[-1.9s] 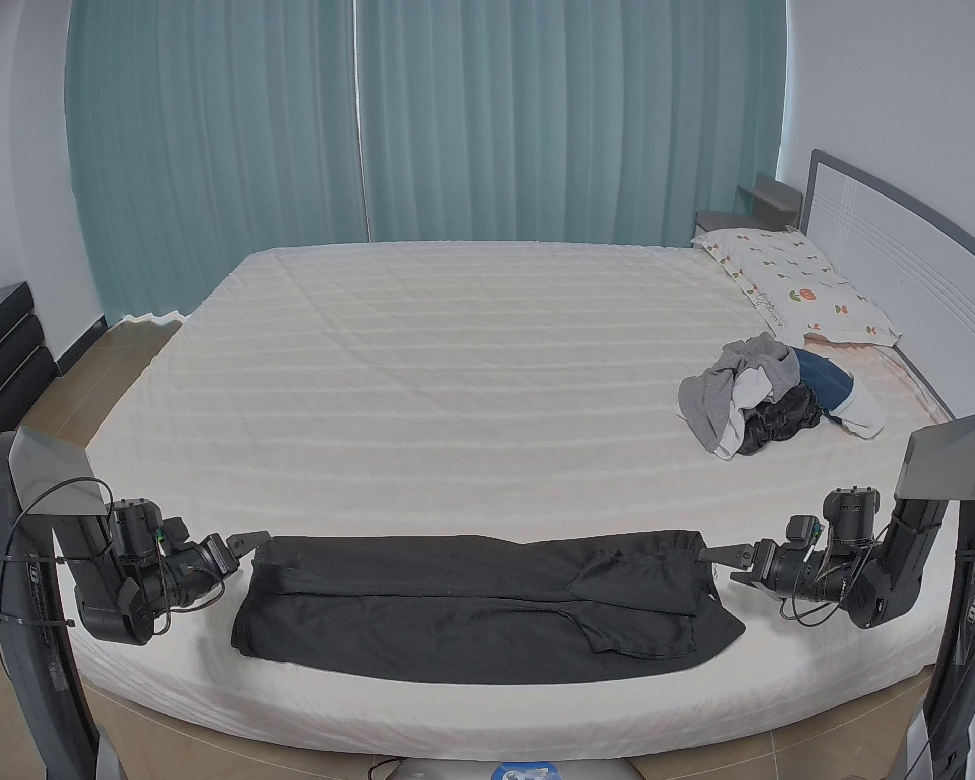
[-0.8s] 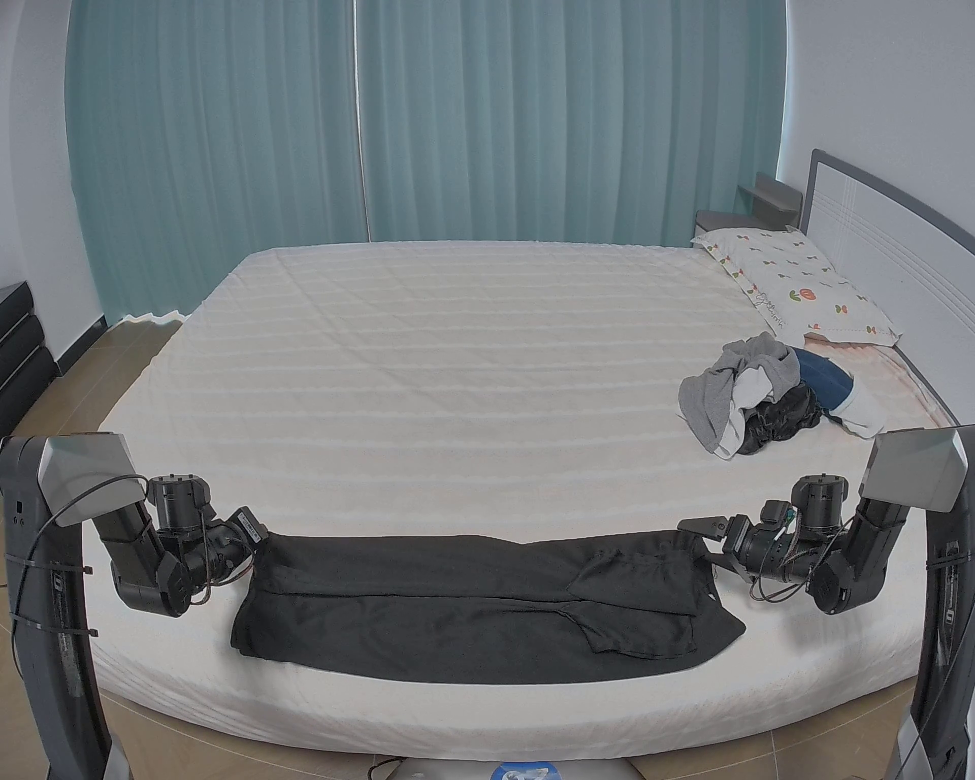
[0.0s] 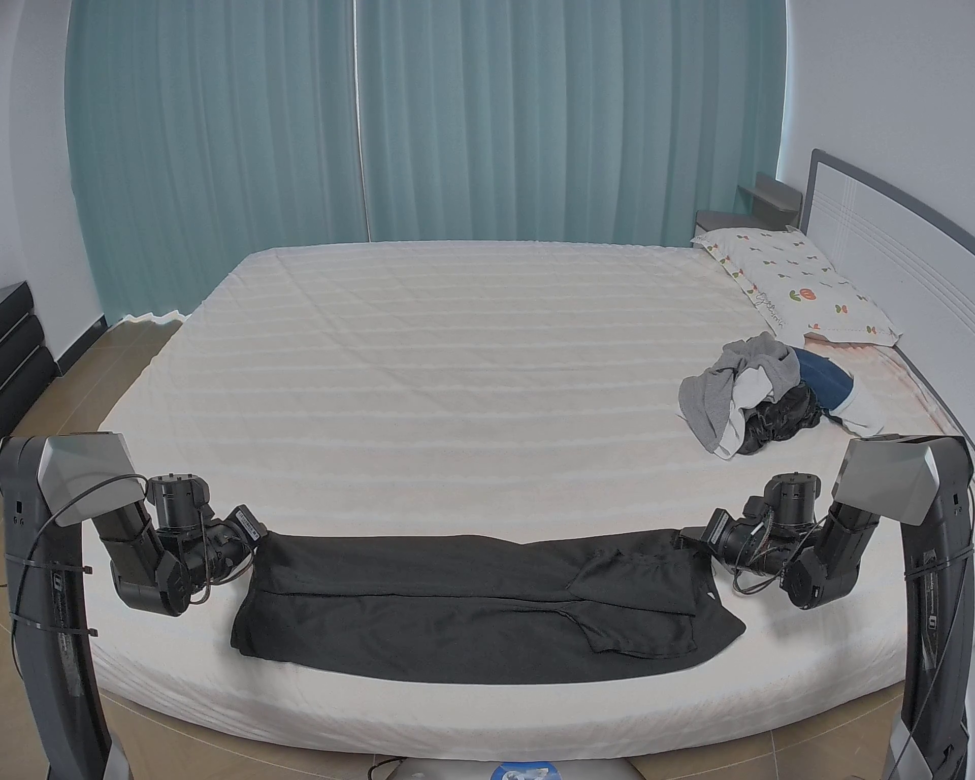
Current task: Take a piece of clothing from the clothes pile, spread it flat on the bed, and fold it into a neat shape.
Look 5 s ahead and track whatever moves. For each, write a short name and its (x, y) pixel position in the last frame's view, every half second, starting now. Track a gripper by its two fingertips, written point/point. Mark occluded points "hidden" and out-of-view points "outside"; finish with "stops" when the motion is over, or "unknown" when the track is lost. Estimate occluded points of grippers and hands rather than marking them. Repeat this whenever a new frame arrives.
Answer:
black trousers: (487, 606) (487, 605) (487, 604) (487, 603) (487, 605) (487, 605) (487, 605) (487, 605) (486, 599) (484, 592) (480, 586)
robot's left gripper: (262, 528)/(263, 526) (255, 527)/(257, 525) (250, 524)/(252, 522) (249, 525)/(251, 522) (235, 541)/(269, 503) (243, 555)/(287, 531) (254, 581)/(305, 567) (274, 579)/(278, 578) (269, 566)/(273, 565) (271, 553)/(275, 551) (297, 533)/(301, 531)
robot's right gripper: (686, 525)/(687, 527) (696, 514)/(698, 515) (701, 508)/(702, 510) (702, 509)/(704, 511) (695, 485)/(719, 524) stops

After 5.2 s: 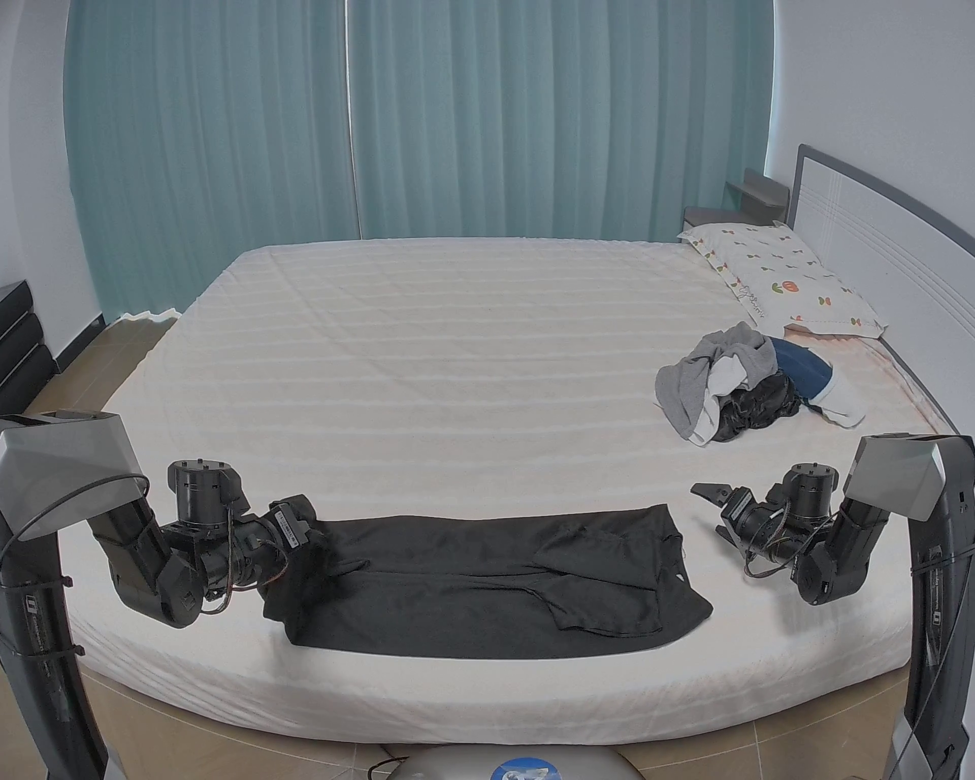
black trousers: (478, 583) (445, 583) (401, 583) (338, 583) (320, 588) (318, 589) (316, 590) (312, 582) (324, 571) (369, 571) (434, 572)
robot's left gripper: (304, 527)/(308, 525) (332, 523)/(336, 521) (352, 524)/(356, 522) (377, 530)/(381, 528) (398, 542)/(402, 539) (392, 564)/(448, 529) (351, 551)/(403, 511) (325, 543)/(371, 501) (304, 528)/(343, 480) (288, 520)/(320, 470) (287, 521)/(318, 471)

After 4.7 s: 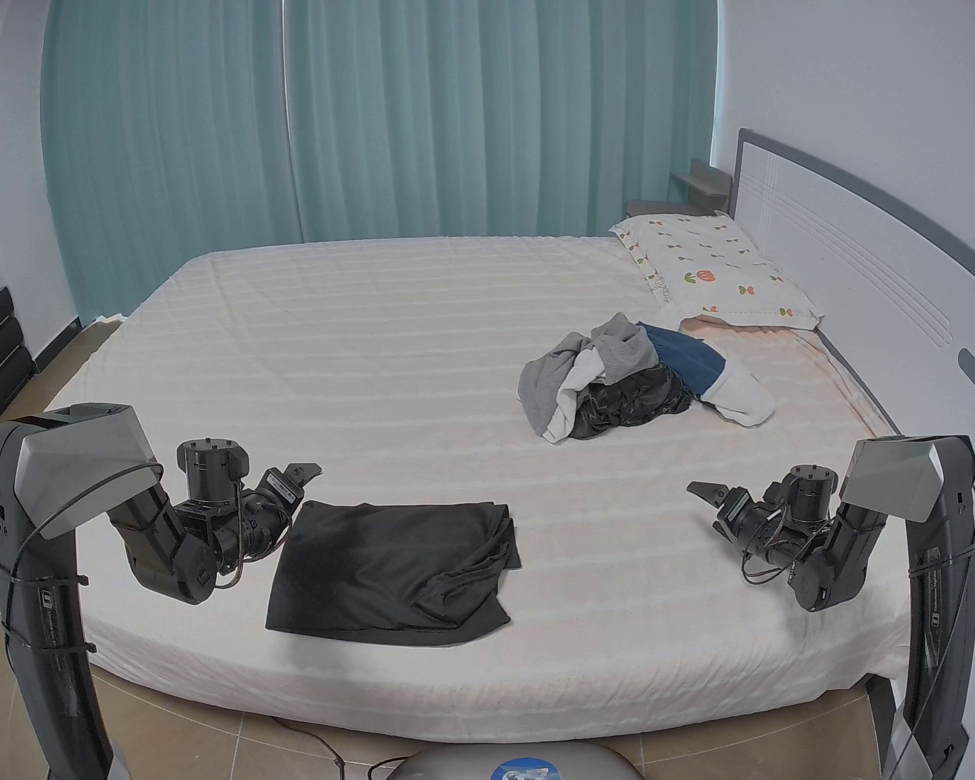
black trousers: (393, 571) (462, 573) (530, 574) (563, 579) (564, 580) (562, 580) (563, 580) (566, 580) (569, 580) (571, 580) (574, 602)
robot's left gripper: (286, 520)/(318, 469) (287, 522)/(319, 472) (290, 526)/(322, 476) (298, 533)/(331, 484) (298, 535)/(332, 486) (298, 535)/(332, 487) (298, 535)/(332, 487) (299, 535)/(332, 487) (299, 535)/(332, 487) (296, 532)/(330, 483) (301, 539)/(336, 492)
robot's right gripper: (691, 480)/(715, 517) (671, 488)/(697, 524) (627, 518)/(673, 539) (615, 572)/(680, 564) (637, 580)/(705, 564) (700, 599)/(763, 584) (670, 554)/(732, 551) (647, 594)/(710, 587) (709, 605)/(768, 591) (680, 535)/(729, 547) (642, 481)/(679, 510)

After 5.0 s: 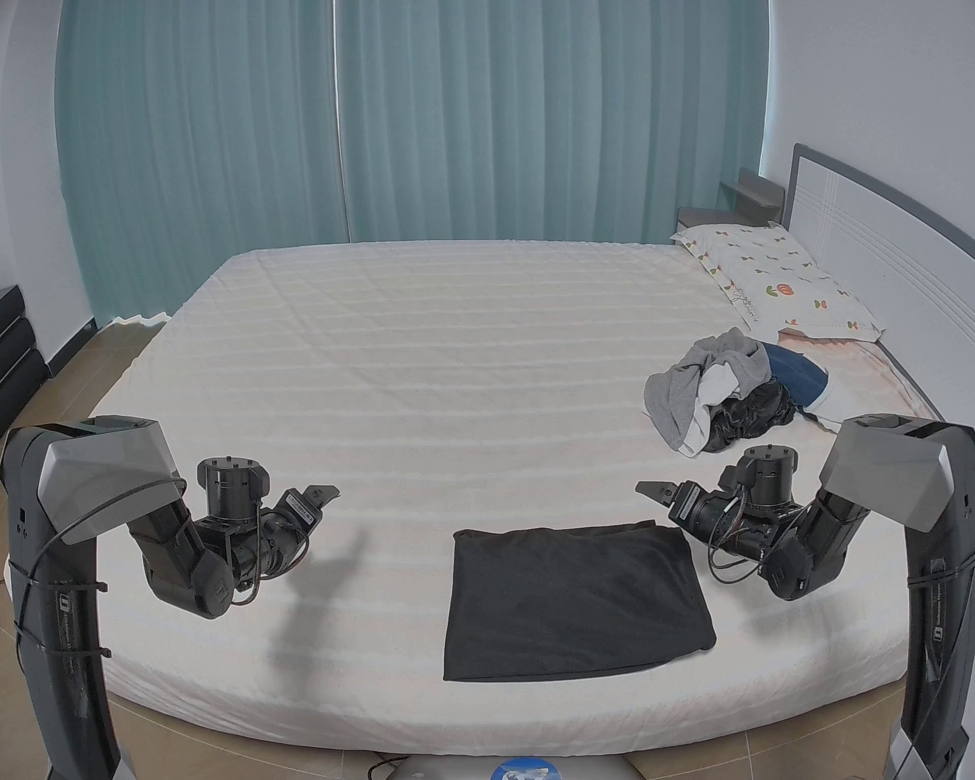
black trousers: (574, 602) (574, 605) (574, 606) (575, 605) (576, 604) (576, 604) (576, 603) (571, 564) (568, 545) stops
robot's right gripper: (642, 481)/(679, 510) (658, 497)/(694, 527) (668, 520)/(675, 527) (683, 518)/(684, 520) (686, 516)/(688, 518) (679, 511)/(693, 525) (672, 507)/(705, 539) (675, 529)/(709, 555) (667, 554)/(702, 574) (687, 568)/(690, 570) (674, 558)/(707, 575)

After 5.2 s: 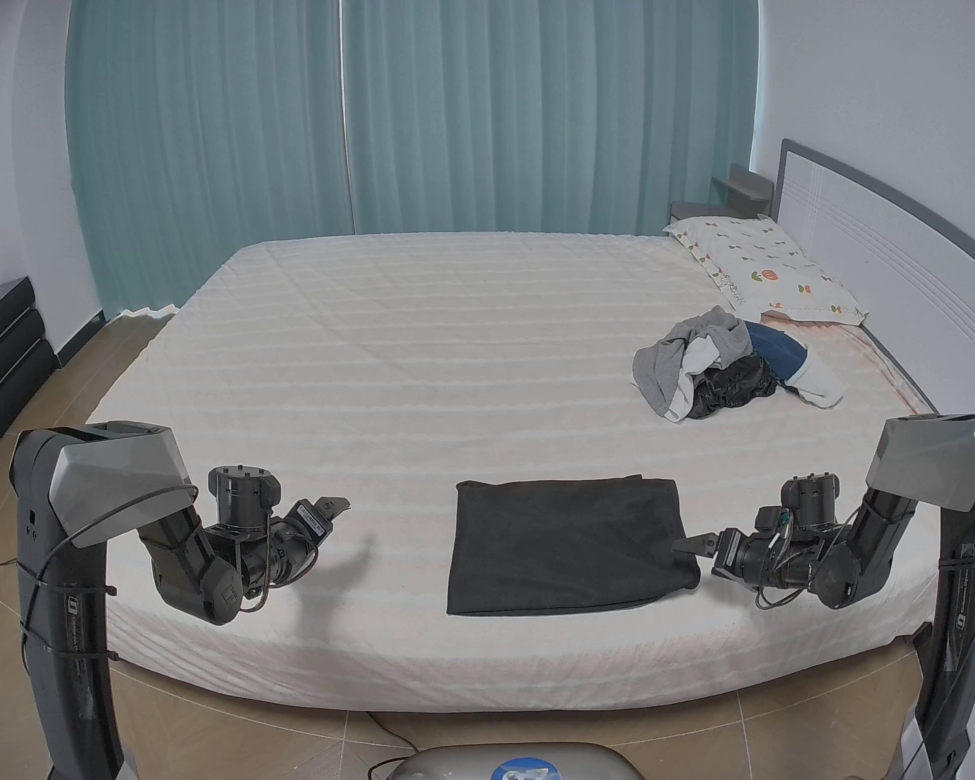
black trousers: (570, 545) (556, 545) (548, 550) (549, 567) (533, 574) (495, 579) (481, 585) stops
robot's left gripper: (308, 547)/(347, 502) (313, 540)/(351, 495) (316, 540)/(354, 495) (320, 540)/(358, 495) (334, 540)/(374, 496) (342, 550)/(387, 510) (342, 561)/(391, 526) (351, 566)/(402, 533) (375, 555)/(381, 551) (366, 557)/(369, 555) (362, 553)/(366, 551)
robot's right gripper: (680, 534)/(717, 560) (689, 493)/(716, 534) stops

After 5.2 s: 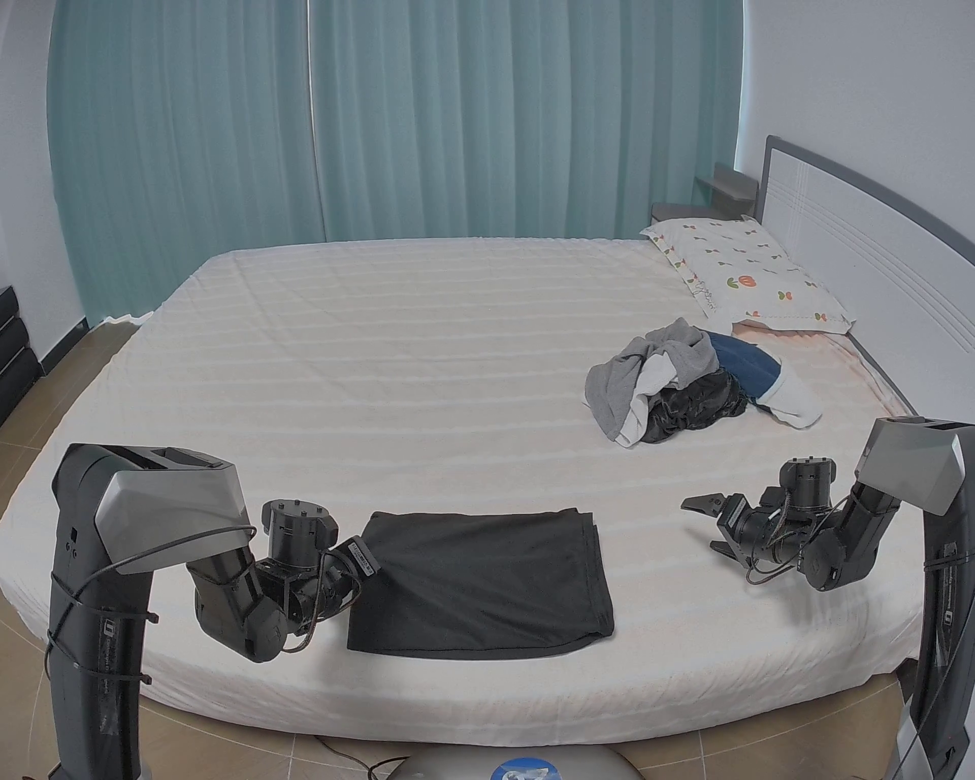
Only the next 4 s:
robot's left gripper: (359, 555)/(362, 553) (350, 553)/(353, 551) (349, 554)/(352, 552) (349, 557)/(352, 555) (348, 563)/(353, 561) (310, 564)/(359, 529) (274, 523)/(323, 486) (179, 448)/(233, 409) (67, 452)/(122, 424)
robot's right gripper: (686, 498)/(713, 537) (685, 499)/(713, 538) (685, 499)/(712, 538) (685, 499)/(712, 538) (686, 499)/(713, 538) (687, 496)/(713, 536) (712, 477)/(744, 515) (789, 438)/(825, 463) (884, 521)/(917, 507)

